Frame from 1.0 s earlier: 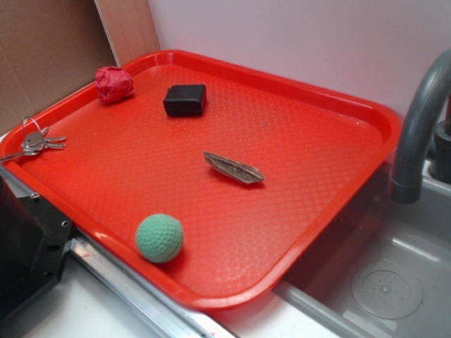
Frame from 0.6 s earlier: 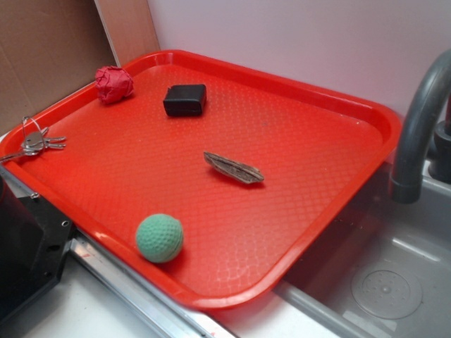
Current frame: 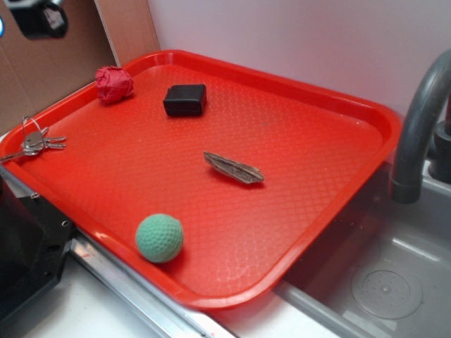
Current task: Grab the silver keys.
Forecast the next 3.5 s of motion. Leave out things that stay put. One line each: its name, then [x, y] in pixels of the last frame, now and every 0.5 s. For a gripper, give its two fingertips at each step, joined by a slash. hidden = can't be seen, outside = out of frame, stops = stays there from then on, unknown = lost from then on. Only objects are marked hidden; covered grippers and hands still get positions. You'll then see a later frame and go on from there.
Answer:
silver keys on a ring: [35, 143] [35, 143] [35, 143] [35, 143] [35, 143] [49, 131] [63, 119] [70, 49]
robot's right gripper: [4, 40]/[56, 40] outside/[55, 73] outside/[39, 106] [19, 116]/[67, 117] [33, 130]/[65, 129] [46, 142]/[59, 143] [48, 102]/[60, 103] outside

